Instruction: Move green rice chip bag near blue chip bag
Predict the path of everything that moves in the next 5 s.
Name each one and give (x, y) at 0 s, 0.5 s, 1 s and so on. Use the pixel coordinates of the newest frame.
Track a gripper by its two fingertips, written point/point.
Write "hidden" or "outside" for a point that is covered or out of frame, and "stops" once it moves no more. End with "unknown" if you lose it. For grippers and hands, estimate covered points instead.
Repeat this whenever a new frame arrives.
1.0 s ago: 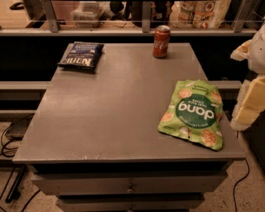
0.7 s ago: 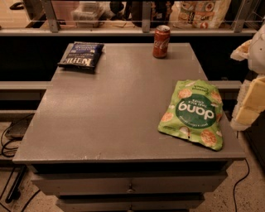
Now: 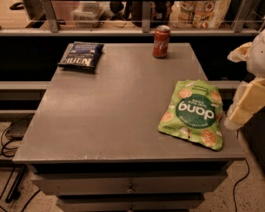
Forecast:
green rice chip bag: (193, 113) (193, 113) (193, 113) (193, 113) (193, 113) (193, 113) (192, 114) (190, 109) (188, 101) (181, 91) (173, 84)
robot gripper: (229, 125)/(229, 58) (219, 120)/(224, 57) (209, 114)/(219, 56) (202, 111)/(216, 58) (200, 110)/(216, 65) (197, 115)/(211, 78) (195, 119)/(205, 90) (192, 109)/(198, 95) (190, 93)/(194, 87) (185, 82)/(189, 78) (179, 75)/(182, 71)

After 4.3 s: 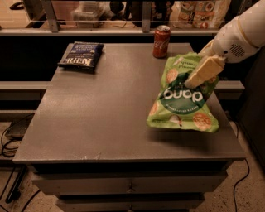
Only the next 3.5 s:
green rice chip bag: (184, 93) (175, 86) (167, 79) (153, 72) (126, 64) (105, 58) (102, 58) (103, 58)
robot gripper: (187, 85)/(191, 80) (181, 77)/(185, 73) (174, 70)/(178, 66) (162, 63)/(165, 59) (135, 55)/(139, 52) (114, 49)/(117, 47) (110, 49)/(113, 48) (110, 50)/(113, 48)

